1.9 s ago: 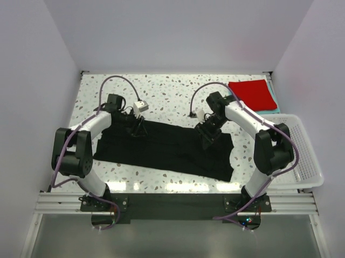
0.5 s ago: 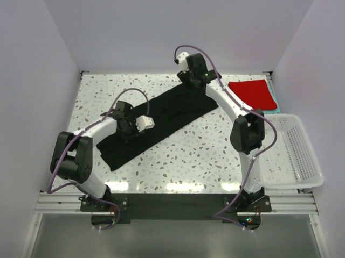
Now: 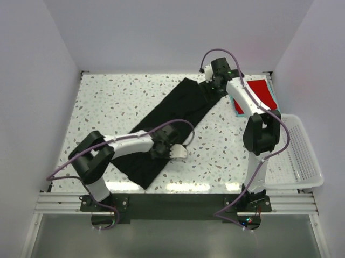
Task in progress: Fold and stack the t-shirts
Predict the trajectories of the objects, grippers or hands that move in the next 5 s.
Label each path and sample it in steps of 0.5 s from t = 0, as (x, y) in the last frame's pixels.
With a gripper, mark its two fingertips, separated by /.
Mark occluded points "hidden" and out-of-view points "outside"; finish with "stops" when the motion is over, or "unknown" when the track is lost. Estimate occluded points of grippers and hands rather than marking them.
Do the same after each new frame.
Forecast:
black t-shirt: (168, 133) (179, 147) (179, 146) (181, 133) (177, 127) (177, 127) (177, 127) (177, 127) (177, 127) (176, 125) (176, 114)
robot's left gripper: (158, 153)/(158, 156) (183, 137)/(183, 140) (175, 121)/(176, 122) (166, 113)/(167, 114) (163, 108)/(165, 109) (149, 77)/(158, 95) (151, 160)/(145, 176) (154, 168)/(150, 177) (156, 171)/(154, 173) (158, 165)/(158, 165) (158, 133)/(158, 133)
robot's right gripper: (206, 103)/(216, 98) (210, 114)/(216, 111) (203, 117)/(205, 116) (196, 101)/(198, 100) (193, 97)/(201, 91) (195, 85)/(210, 71) (204, 165)/(203, 151) (203, 178)/(201, 172) (201, 179)/(199, 175) (195, 164)/(195, 163) (196, 135)/(196, 135)

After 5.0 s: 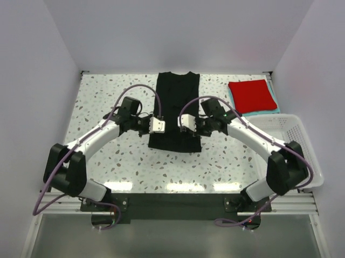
black t-shirt: (176, 113) (176, 109) (176, 107) (176, 106) (176, 105) (176, 105) (176, 105) (180, 108) (183, 110) stops
robot's left gripper: (159, 131)/(159, 131) (162, 111)/(162, 111) (161, 108)/(161, 108) (161, 106)/(161, 106) (153, 99)/(155, 105) (166, 114)/(171, 121) (169, 131)/(173, 131) (158, 133)/(161, 131) (153, 119)/(156, 124) (165, 140)/(164, 146) (166, 137)/(166, 141)
robot's right gripper: (196, 133)/(196, 133) (195, 114)/(195, 114) (195, 110)/(195, 110) (197, 109)/(197, 109) (197, 110)/(199, 100) (181, 120)/(190, 115) (176, 132)/(184, 136) (188, 133)/(192, 140) (198, 127)/(204, 124) (207, 145)/(207, 138) (208, 143)/(208, 135)

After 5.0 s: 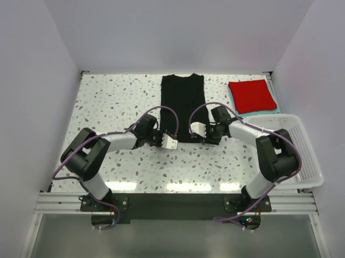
black t-shirt: (184, 110) (183, 105) (182, 111) (183, 133) (181, 131) (180, 133) (173, 158) (173, 161) (173, 162) (173, 162) (174, 157)
robot's left gripper: (166, 137)/(166, 141) (163, 138)/(163, 138) (159, 118)/(159, 118) (157, 148)/(157, 149) (161, 117)/(161, 117) (160, 124)/(160, 124) (151, 148)/(151, 151) (168, 142)/(167, 148) (173, 146)/(172, 151) (174, 149)/(174, 149) (176, 139)/(176, 139)
robot's right gripper: (208, 143)/(208, 135) (207, 135)/(207, 135) (206, 115)/(206, 115) (211, 148)/(211, 147) (208, 123)/(208, 123) (202, 125)/(202, 125) (200, 153)/(201, 146) (182, 133)/(184, 132) (176, 139)/(178, 139) stops

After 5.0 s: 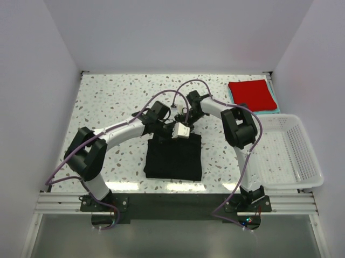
black t-shirt: (174, 157) (175, 152) (173, 155) (174, 156) (175, 156) (177, 154) (177, 153) (177, 153) (177, 152) stops
robot's left gripper: (176, 140)/(176, 140) (178, 132)/(178, 132) (174, 144)/(174, 144) (175, 142)/(175, 142) (177, 136)/(177, 136) (179, 132)/(179, 132) (179, 129)/(179, 129) (176, 125)/(176, 131) (156, 113)/(159, 122) (158, 123)/(159, 130) (158, 130)/(158, 131)
robot's right gripper: (176, 140)/(177, 140) (176, 140)/(177, 140) (177, 131)/(178, 130) (175, 150)/(175, 150) (175, 151)/(176, 151) (176, 151)/(176, 151) (175, 151)/(176, 151) (179, 142)/(181, 140) (193, 122)/(197, 117) (196, 139)/(200, 134) (197, 137)/(198, 137)

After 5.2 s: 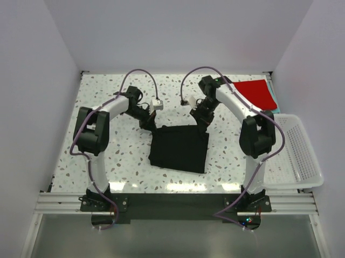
black t-shirt: (180, 148) (181, 149) (184, 148) (184, 145) (185, 143) (184, 141) (179, 137) (175, 133) (174, 131) (175, 132) (177, 133)
robot's left gripper: (157, 131)/(157, 131) (158, 132)/(158, 132) (174, 124)/(174, 125) (175, 125)/(175, 125) (171, 124)/(171, 124) (165, 121)/(165, 122) (156, 119)/(156, 119) (151, 113)/(153, 115) (152, 112)/(159, 121) (160, 149)/(162, 148) (154, 134)/(158, 138)
robot's right gripper: (201, 132)/(201, 132) (204, 136)/(204, 136) (205, 137)/(205, 137) (207, 134)/(207, 134) (210, 128)/(210, 128) (206, 127)/(206, 127) (198, 119)/(199, 119) (196, 119)/(204, 111) (179, 122)/(188, 118) (179, 145)/(186, 150) (185, 131)/(191, 133)

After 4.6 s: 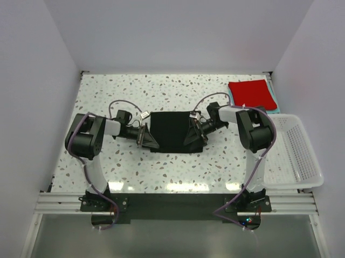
black t-shirt: (176, 132) (177, 133) (177, 132) (177, 132) (177, 132) (177, 132) (176, 131) (180, 132) (181, 129) (192, 116) (209, 100)
robot's left gripper: (158, 148)/(159, 146) (157, 120)/(162, 126) (164, 119)/(168, 119) (153, 101)/(162, 108) (189, 147)/(188, 154) (199, 149)/(198, 154) (197, 144)/(197, 144) (202, 140)/(202, 140) (200, 137)/(200, 138) (178, 127)/(183, 145) (168, 137)/(172, 155)
robot's right gripper: (184, 144)/(190, 149) (184, 121)/(190, 121) (187, 114)/(191, 118) (190, 106)/(197, 108) (203, 119)/(217, 121) (205, 125)/(219, 128) (201, 127)/(214, 133) (193, 127)/(201, 135) (195, 126)/(196, 126) (204, 104)/(204, 104) (222, 82)/(222, 82)

